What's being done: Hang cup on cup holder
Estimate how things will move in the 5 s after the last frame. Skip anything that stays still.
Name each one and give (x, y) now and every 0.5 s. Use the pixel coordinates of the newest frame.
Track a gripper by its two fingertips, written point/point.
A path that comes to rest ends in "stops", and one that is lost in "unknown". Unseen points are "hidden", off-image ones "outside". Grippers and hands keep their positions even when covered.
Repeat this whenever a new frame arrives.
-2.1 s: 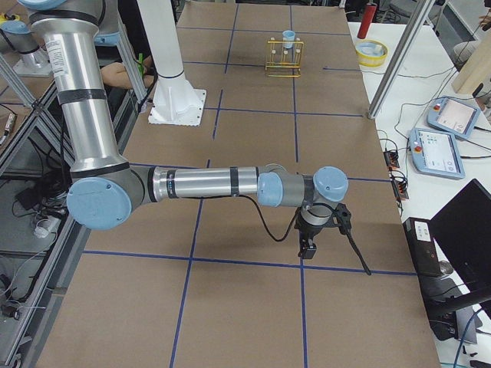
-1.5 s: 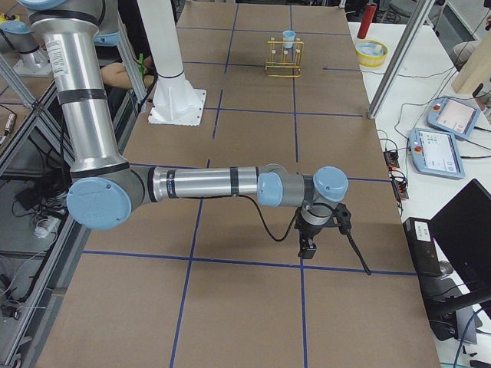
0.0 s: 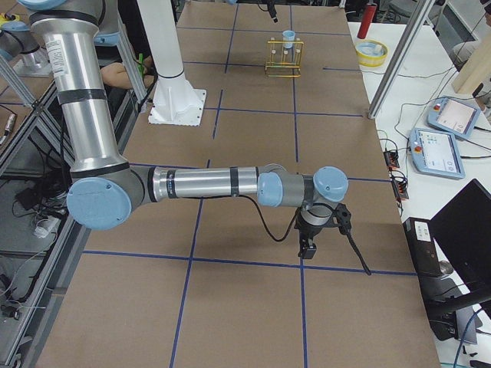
robot's left gripper: (274, 18)/(275, 25) (274, 26)/(278, 32) (277, 28)/(281, 33) (279, 33)/(283, 38) (280, 36)/(284, 42) (280, 39)/(284, 46) (278, 42)/(282, 50) (280, 40)/(284, 48) (285, 39)/(289, 46) stops

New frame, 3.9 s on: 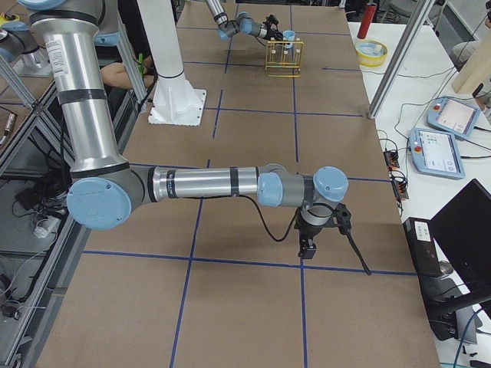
light blue cup: (288, 39) (290, 37) (292, 35) (294, 33) (294, 15) (288, 8) (282, 3) (278, 1) (277, 1) (276, 6) (275, 13)
robot's left gripper: (284, 39)/(288, 46) (286, 38)/(291, 45) (287, 39)/(292, 46) (292, 35)/(296, 40) (295, 16)/(298, 20) (288, 5)/(289, 5) (283, 7)/outside (278, 8)/outside (276, 9)/outside (278, 8)/outside (279, 20)/(282, 12)

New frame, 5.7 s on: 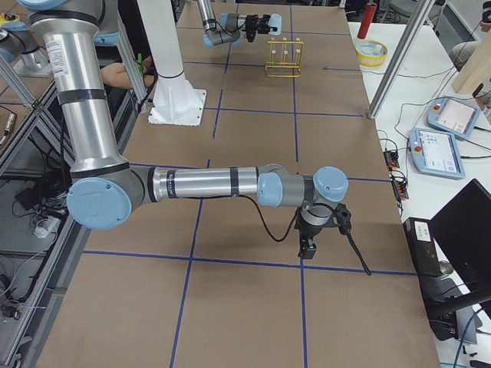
light blue cup: (275, 25) (274, 27) (274, 29) (274, 32) (274, 38) (275, 44) stops
robot's left gripper: (277, 32)/(279, 25) (276, 34)/(278, 27) (276, 36)/(278, 30) (276, 38)/(278, 32) (276, 39)/(278, 32) (274, 40)/(277, 31) (275, 35)/(279, 26) (280, 24)/(286, 12) (290, 15)/outside (292, 12)/outside (291, 6)/outside

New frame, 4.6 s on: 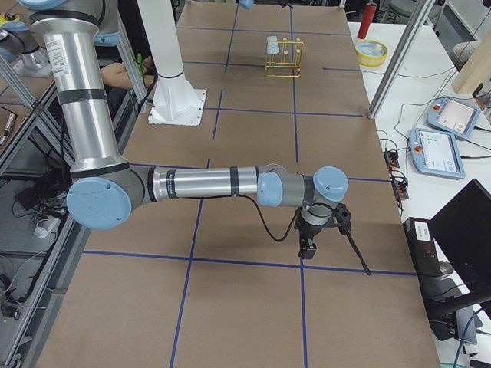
robot's left gripper: (292, 11)/outside (291, 4)/outside outside outside outside outside outside outside outside/(269, 1) stops

